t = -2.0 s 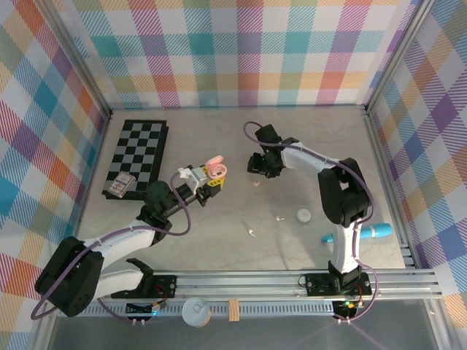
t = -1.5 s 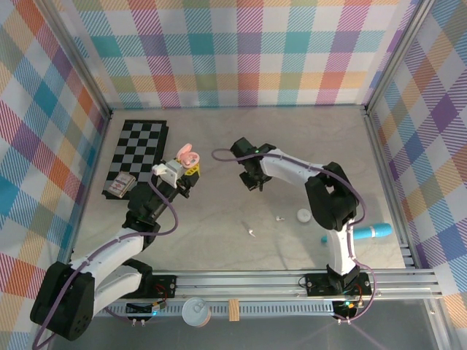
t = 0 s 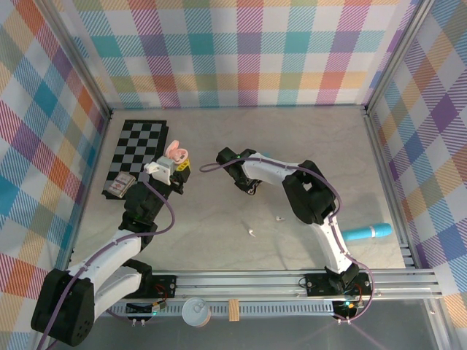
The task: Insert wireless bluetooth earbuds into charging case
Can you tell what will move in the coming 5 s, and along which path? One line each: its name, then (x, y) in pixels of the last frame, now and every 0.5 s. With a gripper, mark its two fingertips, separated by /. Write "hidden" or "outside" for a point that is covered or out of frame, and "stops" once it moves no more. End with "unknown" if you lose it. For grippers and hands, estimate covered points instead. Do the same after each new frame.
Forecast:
pink charging case: (177, 152) (179, 153) (189, 159) (207, 164) (220, 166) (226, 167) (229, 167) stops
robot's left gripper: (178, 155)/(186, 158) (179, 155)/(188, 159) (191, 161)/(198, 166) (209, 165)/(214, 171) (228, 171)/(233, 178) (233, 170)/(237, 178) (234, 169)/(238, 177) (234, 169)/(238, 177) (234, 168)/(237, 177) (233, 168)/(236, 176) (232, 164)/(236, 173)
robot's right gripper: (256, 180)/(260, 176) (257, 180)/(260, 176) (261, 167)/(265, 165) (251, 162)/(255, 160) (237, 163)/(241, 161) (235, 164)/(239, 162) (235, 164)/(240, 161) (235, 163)/(247, 157) (231, 143)/(247, 138) (231, 150)/(248, 144) (244, 149)/(253, 152)

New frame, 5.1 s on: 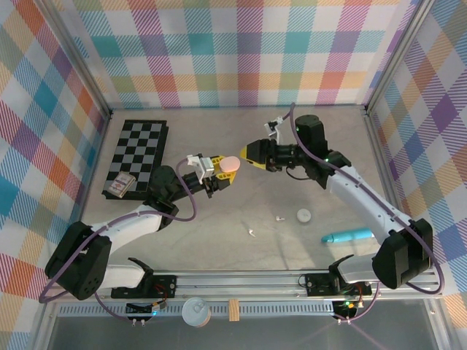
pink charging case: (230, 164) (228, 160) (228, 158) (228, 160) (228, 160) (243, 167) (257, 173) (269, 178) (274, 179) stops
robot's left gripper: (232, 163)/(236, 171) (232, 157)/(236, 166) (231, 156)/(235, 165) (231, 158)/(235, 167) (231, 158)/(235, 167) (227, 151)/(239, 175) (229, 172)/(242, 197) (233, 178)/(245, 203) (233, 179)/(245, 204) (239, 179)/(249, 204) (240, 180)/(250, 205)
robot's right gripper: (241, 152)/(248, 156) (230, 157)/(232, 162) (230, 157)/(231, 159) (231, 151)/(233, 157) (231, 152)/(232, 156) (238, 152)/(239, 155) (265, 162)/(268, 164) (270, 168)/(277, 172) (288, 172)/(306, 180) (299, 204)/(319, 212) (296, 211)/(314, 218)

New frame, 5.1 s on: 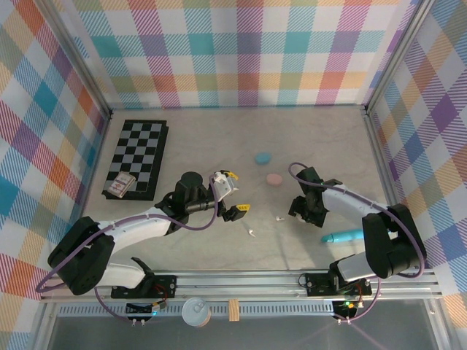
white charging case: (304, 215) (304, 215) (304, 215) hidden (291, 167) hidden hidden hidden (265, 168) (255, 174) (252, 179)
robot's left gripper: (240, 180)/(250, 205) (240, 180)/(250, 206) (240, 178)/(252, 203) (246, 169)/(264, 187) (271, 165)/(286, 177) (281, 165)/(290, 171) (285, 166)/(289, 169) (286, 171)/(288, 174) (260, 167)/(261, 170) (252, 174)/(252, 178) (251, 178)/(250, 182)
robot's right gripper: (297, 212)/(313, 218) (297, 209)/(312, 216) (298, 203)/(309, 208) (290, 169)/(298, 175) (289, 158)/(295, 165) (287, 157)/(292, 164) (286, 157)/(291, 163) (284, 153)/(298, 166) (274, 160)/(294, 152) (259, 179)/(264, 168) (256, 176)/(258, 171)

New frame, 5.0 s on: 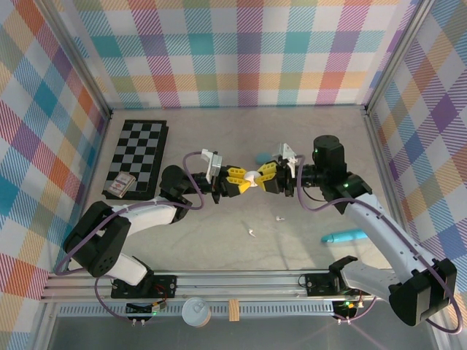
white charging case: (252, 179) (251, 178) (250, 176) (248, 176) (248, 178) (248, 177) (247, 178) (244, 181) (237, 182) (226, 182) (210, 184)
robot's left gripper: (251, 178)/(250, 182) (251, 175)/(250, 185) (253, 177)/(252, 186) (253, 178)/(253, 186) (253, 179)/(253, 186) (253, 181)/(253, 185) (252, 183)/(252, 187) (247, 185)/(248, 190) (241, 187)/(242, 192) (228, 183)/(230, 187) (204, 183)/(207, 188)
robot's right gripper: (256, 176)/(258, 171) (256, 174)/(257, 170) (254, 173)/(255, 169) (253, 175)/(254, 171) (253, 177)/(253, 173) (251, 179)/(254, 164) (250, 165)/(258, 150) (259, 158)/(273, 144) (280, 178)/(298, 175) (278, 208)/(290, 204) (274, 212)/(283, 206)

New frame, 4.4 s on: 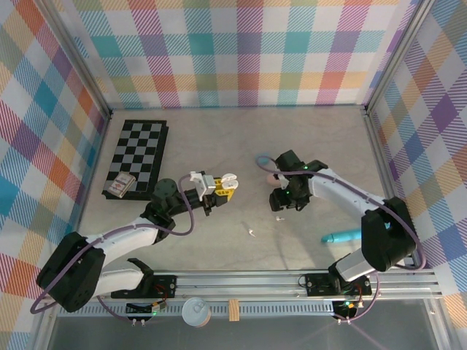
white charging case: (229, 182) (213, 184) (200, 186) (201, 186) (201, 187) (202, 186) stops
robot's left gripper: (232, 184)/(234, 188) (209, 182)/(212, 187) (203, 188)/(206, 192) (203, 189)/(206, 193) (203, 189)/(206, 193) (203, 188)/(207, 193) (206, 187)/(209, 191) stops
robot's right gripper: (277, 204)/(291, 201) (276, 211)/(285, 205) (274, 215)/(280, 209) (277, 218)/(282, 212) (277, 217)/(282, 212) (276, 217)/(279, 213) (273, 212)/(278, 206) (276, 219)/(280, 212) (278, 218)/(281, 212) (278, 218)/(280, 213) (275, 207)/(278, 203)

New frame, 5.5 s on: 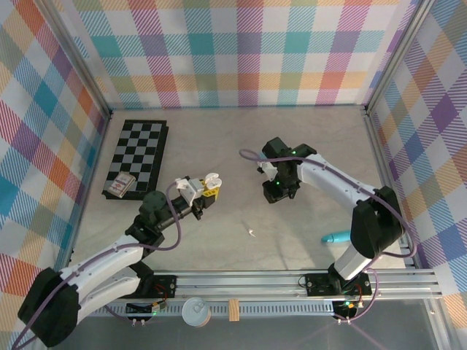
white charging case: (213, 181) (225, 184) (231, 185) (240, 187) (244, 189) (244, 189) (244, 186) (243, 184) (239, 181) stops
white earbud: hidden hidden hidden hidden hidden hidden (249, 219) (309, 202) stops
robot's left gripper: (215, 184)/(218, 188) (229, 187)/(232, 191) (233, 189)/(236, 192) (242, 190)/(244, 194) (246, 192)/(248, 196) (246, 191)/(248, 195) (247, 188)/(249, 193) (244, 185)/(246, 190) (239, 182)/(242, 186) stops
robot's right gripper: (272, 197)/(276, 194) (265, 191)/(269, 189) (260, 190)/(264, 188) (253, 188)/(257, 187) (251, 187)/(255, 186) (251, 187)/(255, 186) (251, 188)/(254, 187) (255, 188)/(263, 186) (291, 170)/(305, 172) (311, 191)/(320, 199) (311, 193)/(317, 200)

